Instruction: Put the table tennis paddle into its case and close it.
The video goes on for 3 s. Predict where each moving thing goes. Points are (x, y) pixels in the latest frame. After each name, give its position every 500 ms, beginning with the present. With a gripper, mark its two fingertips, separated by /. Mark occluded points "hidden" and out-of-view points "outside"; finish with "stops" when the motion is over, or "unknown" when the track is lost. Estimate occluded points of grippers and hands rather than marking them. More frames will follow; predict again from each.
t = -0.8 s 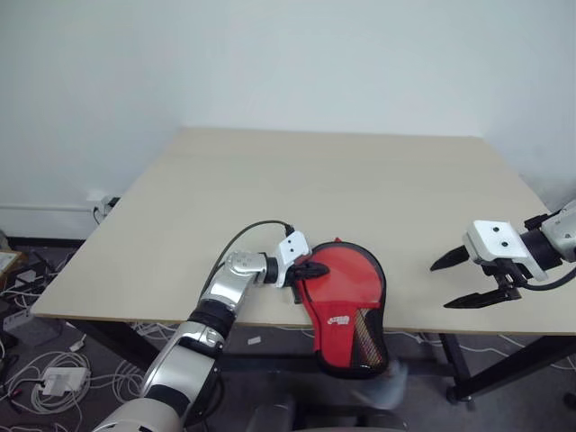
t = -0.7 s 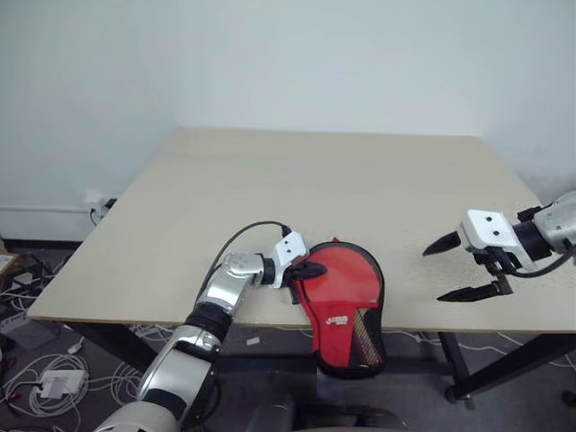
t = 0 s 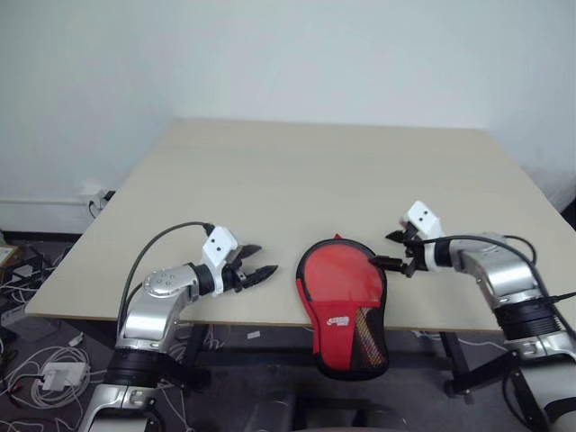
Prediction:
red paddle case: (346, 303) (350, 281) (354, 258) (363, 233) (362, 235) stops
blue and white plush keychain: hidden hidden hidden (395, 310) (396, 292) (398, 273) (399, 262)
left gripper: (278, 266)/(262, 247) (277, 267)/(260, 249) (277, 268)/(258, 250) (274, 267)/(255, 250) (262, 261)/(240, 246) (249, 255)/(226, 243) (245, 250)/(215, 240)
right gripper: (368, 260)/(385, 237) (375, 239)/(387, 225) (381, 218)/(388, 214) (391, 195)/(397, 196) (391, 193)/(405, 192) (390, 191)/(413, 189) (388, 195)/(417, 193)

